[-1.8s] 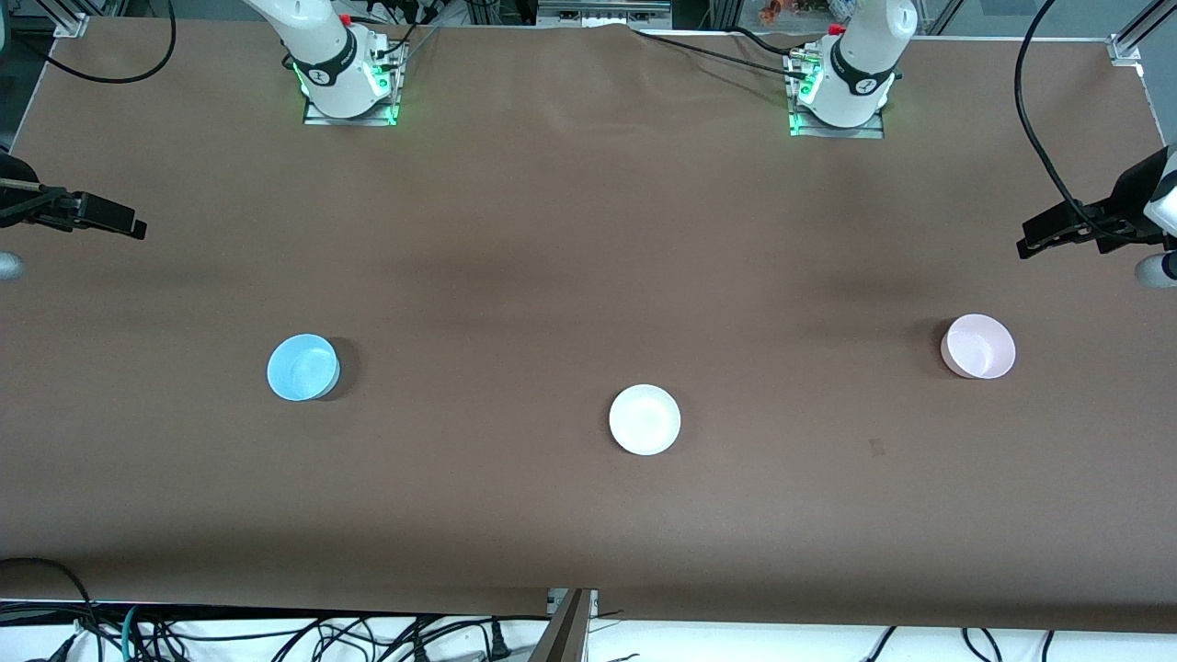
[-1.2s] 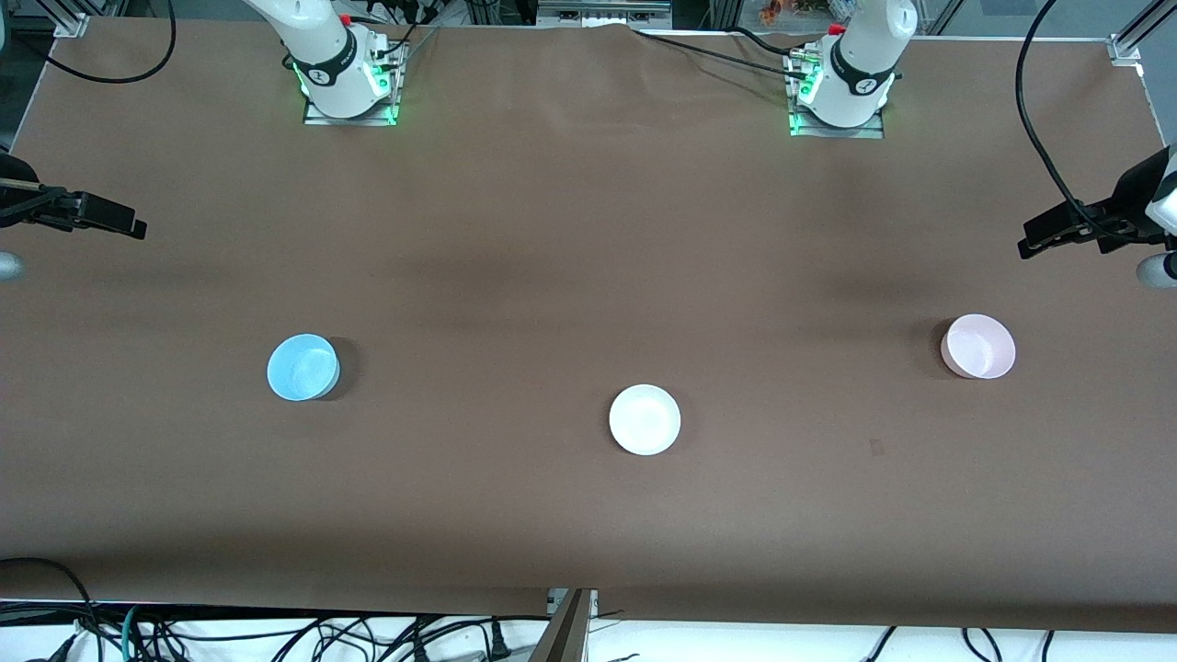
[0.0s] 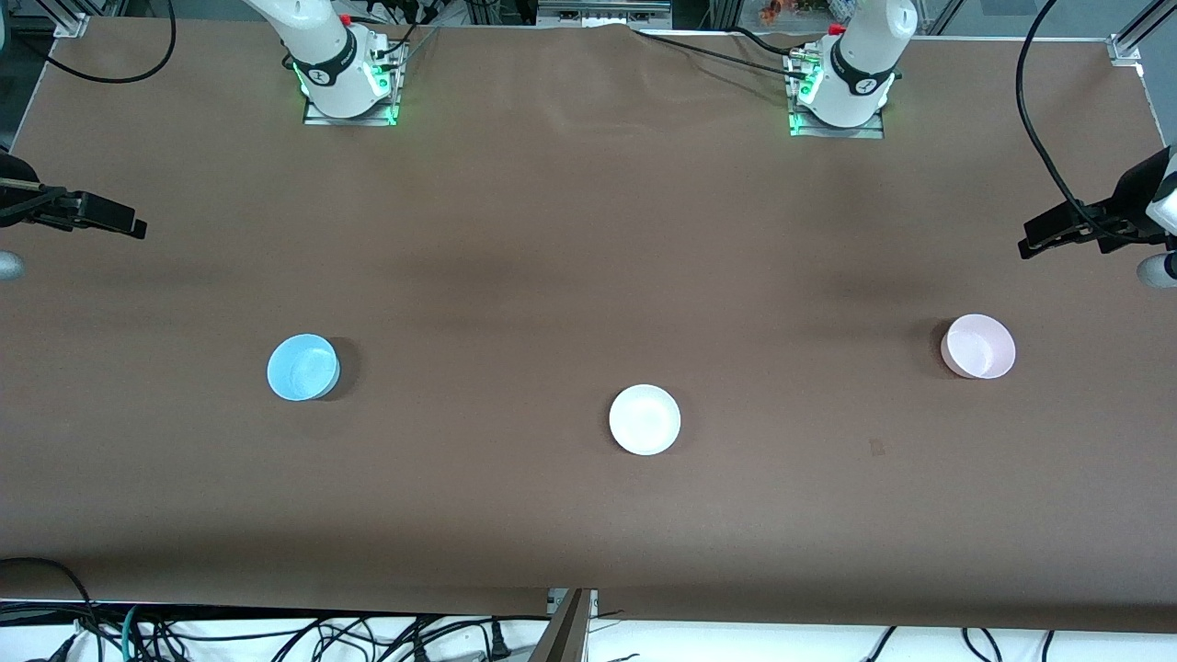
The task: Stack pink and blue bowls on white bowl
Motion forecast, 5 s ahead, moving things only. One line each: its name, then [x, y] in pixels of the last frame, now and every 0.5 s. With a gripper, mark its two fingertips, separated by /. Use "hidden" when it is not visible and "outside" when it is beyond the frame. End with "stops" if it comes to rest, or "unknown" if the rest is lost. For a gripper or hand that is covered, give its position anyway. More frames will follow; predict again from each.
pink bowl: [978, 346] [978, 346] [978, 346] [978, 346] [978, 346] [978, 346] [978, 346] [978, 348] [957, 359] [900, 382] [839, 402]
robot's left gripper: [1023, 251]/[1097, 245] [1030, 253]/[1103, 245] [1071, 258]/[1141, 251] [1089, 280]/[1144, 280] [1042, 312]/[1082, 321] [1020, 344]/[1058, 352] [1000, 355]/[1033, 360] [1001, 357]/[1016, 360] [1004, 357]/[1005, 357] [972, 384]/[973, 384] [868, 407]/[870, 407]

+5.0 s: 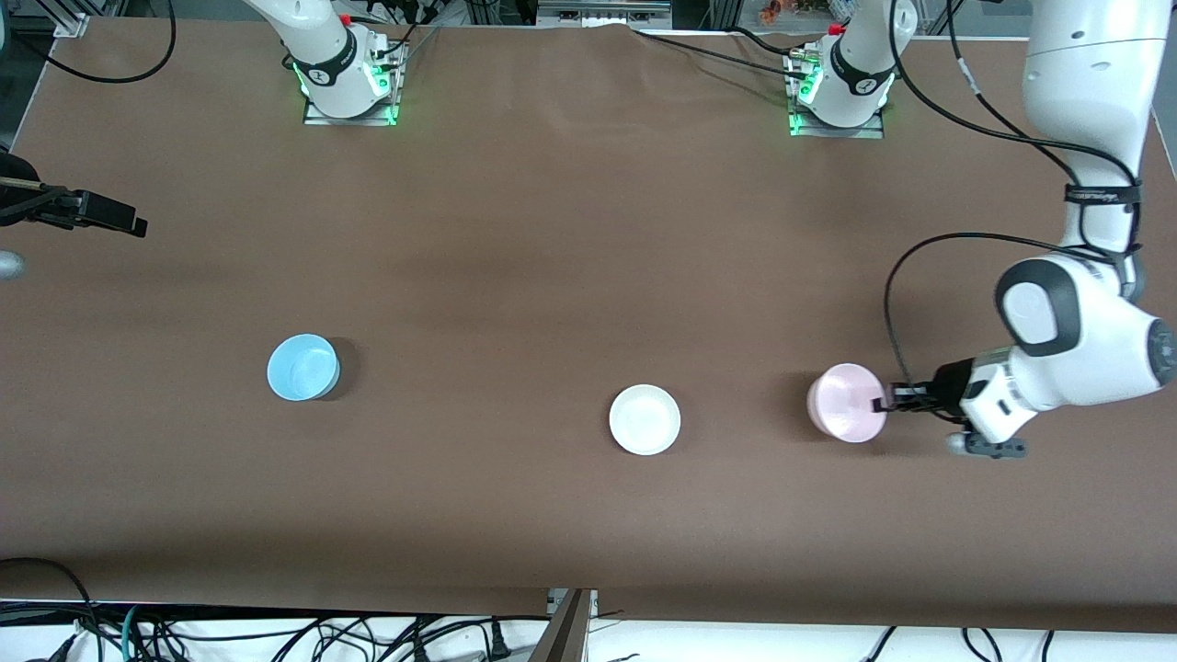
pink bowl: [846, 403] [748, 394] [661, 388] [642, 402] [644, 410] stops
robot's left gripper: [875, 407]/[877, 407] [766, 405]/[767, 405] [687, 392]/[689, 392] [672, 407]/[674, 408] [673, 413]/[675, 413] [676, 414]/[677, 414] [675, 415]/[678, 415] [675, 418]/[699, 418] [774, 417]/[827, 414] [956, 393]/[1013, 381] [1076, 345]/[1141, 334]
robot's right gripper: [77, 222]/[142, 230] [77, 222]/[142, 230] [76, 222]/[142, 229] [76, 222]/[142, 229] [89, 243]/[155, 248] [216, 343]/[274, 342] [266, 389]/[318, 389] [245, 386]/[296, 385] [239, 379]/[288, 376] [246, 371]/[294, 368] [250, 371]/[287, 369]

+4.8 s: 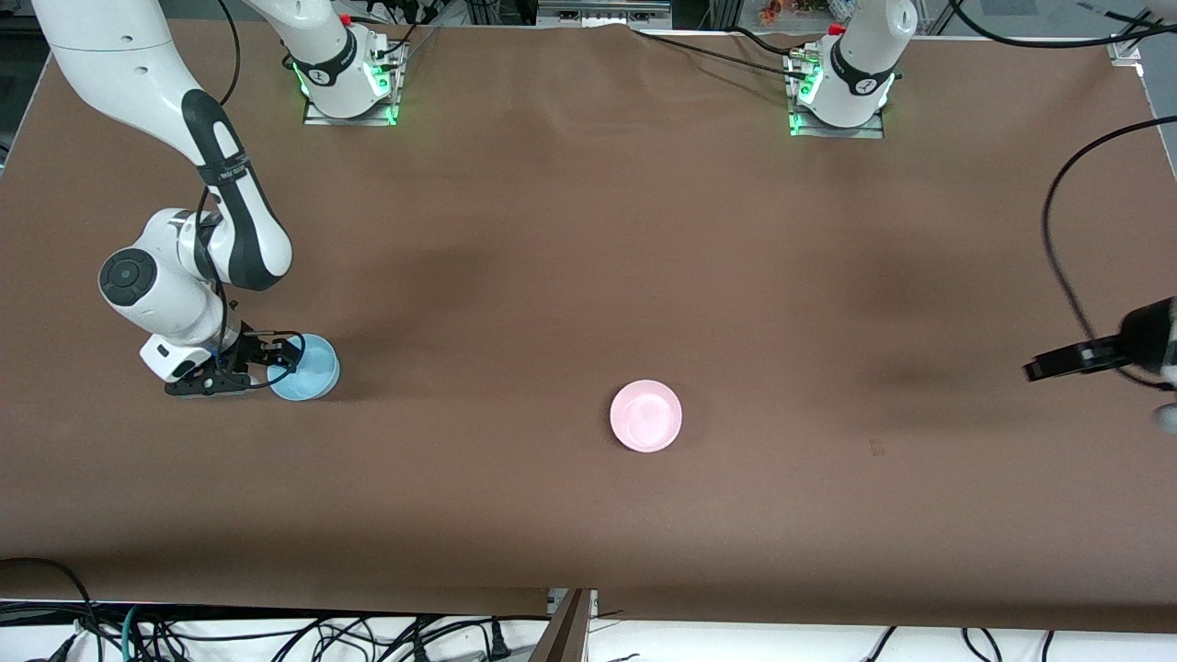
blue bowl: [303, 368] [303, 368] [300, 366] [363, 364] [450, 358] [559, 363] [620, 396] [641, 407] [635, 410] [643, 410] [645, 412]
robot's left gripper: [1028, 373]/[1089, 362] [1098, 316]/[1170, 304] [1051, 278]/[1122, 271] stops
robot's right gripper: [244, 371]/[291, 368] [257, 371]/[283, 370] [269, 371]/[271, 371] [310, 367]/[312, 367] [424, 349]/[425, 349] [530, 353]/[531, 354] [593, 385]/[595, 386] [612, 397]/[613, 397] [605, 404]/[607, 404] [616, 402]/[618, 402] [617, 408]/[618, 408]

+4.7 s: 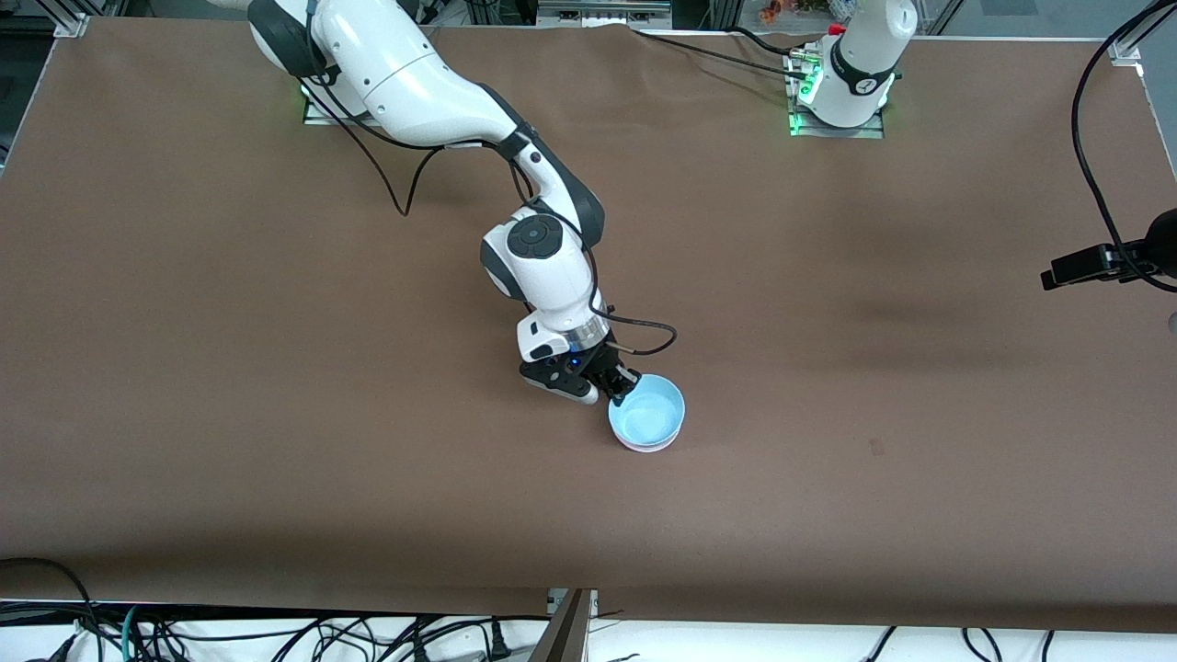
robot's right gripper: [617, 403]/[619, 403] [616, 410]/[617, 410] [609, 407]/[624, 413] [598, 412]/[624, 422] [572, 419]/[598, 434] [459, 370]/[491, 390] [237, 237]/[287, 246] [81, 218]/[133, 224] [106, 201]/[153, 206] [160, 165]/[208, 170] [142, 149]/[206, 157]

